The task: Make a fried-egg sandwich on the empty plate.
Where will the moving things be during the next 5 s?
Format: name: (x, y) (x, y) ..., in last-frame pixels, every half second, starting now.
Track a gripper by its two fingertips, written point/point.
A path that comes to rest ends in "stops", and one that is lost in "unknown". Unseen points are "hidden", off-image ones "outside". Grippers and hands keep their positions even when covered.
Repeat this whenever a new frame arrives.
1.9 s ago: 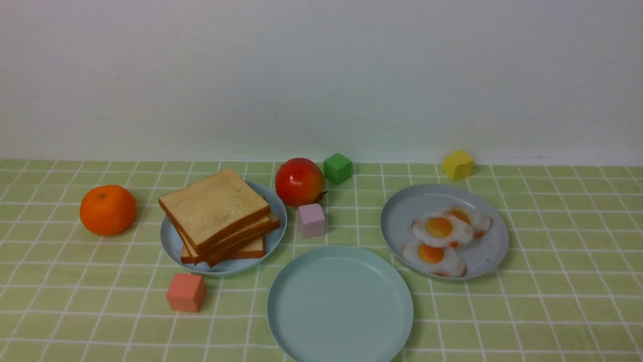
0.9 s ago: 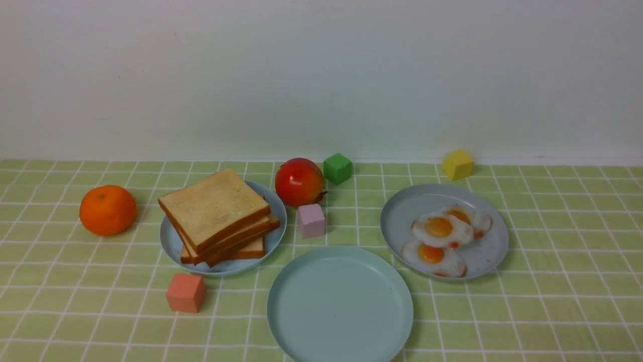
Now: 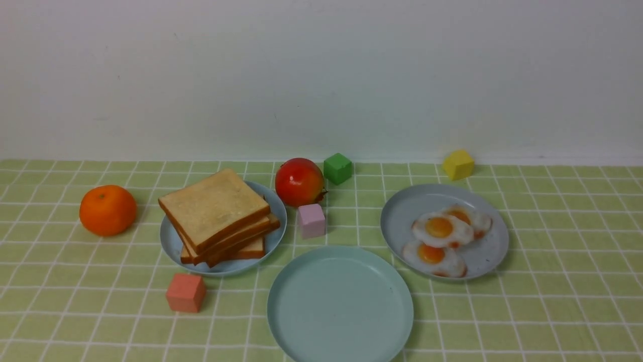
slice of toast: (214, 210) (214, 210) (214, 210) (214, 210) (214, 210) (216, 210) (279, 236) (327, 284) (339, 315) stops
robot's left gripper: outside outside (139, 217)/(161, 207) (166, 225)/(182, 212) (173, 222)/(187, 209) (182, 220)/(186, 218) (221, 190)/(223, 189) (300, 293)/(304, 292) (289, 286)/(322, 278) (296, 207)/(308, 210) (319, 207)/(319, 207)
robot's right gripper: outside outside (557, 220)/(578, 217) (515, 227)/(533, 222) (515, 231)/(532, 226) (515, 232)/(532, 227) (515, 229)/(533, 225) (521, 221)/(540, 217) (493, 213)/(526, 224) (470, 216)/(492, 239) (462, 219)/(479, 244)

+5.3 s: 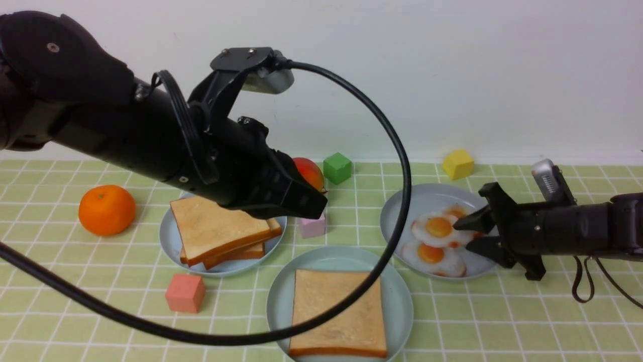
fried egg: (442, 229) (436, 215) (414, 218) (325, 290) (331, 303) (331, 302) (331, 302) (331, 302) (331, 302) hidden hidden
slice of toast: (221, 223) (221, 223) (221, 223) (221, 223) (221, 223) (221, 223) (221, 223) (219, 224) (274, 250) (326, 283) (337, 295)
robot's left gripper: (320, 207)/(320, 207) (291, 213)/(291, 213) (157, 261)/(157, 261) (191, 353)/(191, 353) (212, 329)/(213, 330) (153, 243)/(154, 242) (168, 241)/(191, 225) (186, 234)/(193, 230) (214, 220)/(217, 218) (296, 292)/(299, 290) (288, 310)/(308, 303)
robot's right gripper: (456, 228)/(467, 247) (456, 236)/(460, 244) (445, 192)/(447, 198) (348, 275)/(352, 278) (354, 281)/(378, 290) (409, 234)/(447, 219) (394, 295)/(434, 265) (389, 305)/(431, 277) (424, 274)/(468, 248) (445, 265)/(487, 238) (479, 239)/(479, 239)

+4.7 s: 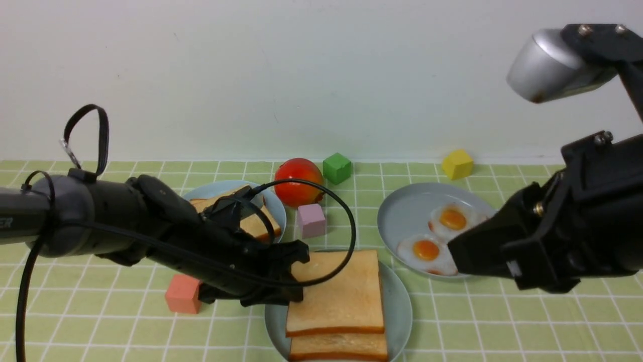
robot's left gripper: (296, 298)/(300, 296) (282, 308)/(311, 299) (221, 282)/(259, 271) outside outside outside outside stops
robot's right gripper: (457, 256)/(478, 243) (504, 213)/(504, 213) (602, 290)/(603, 289) (621, 338)/(622, 337) (621, 339)/(623, 337) (620, 339)/(624, 336) (620, 340)/(625, 334) (619, 340)/(626, 333) (640, 323)/outside outside outside

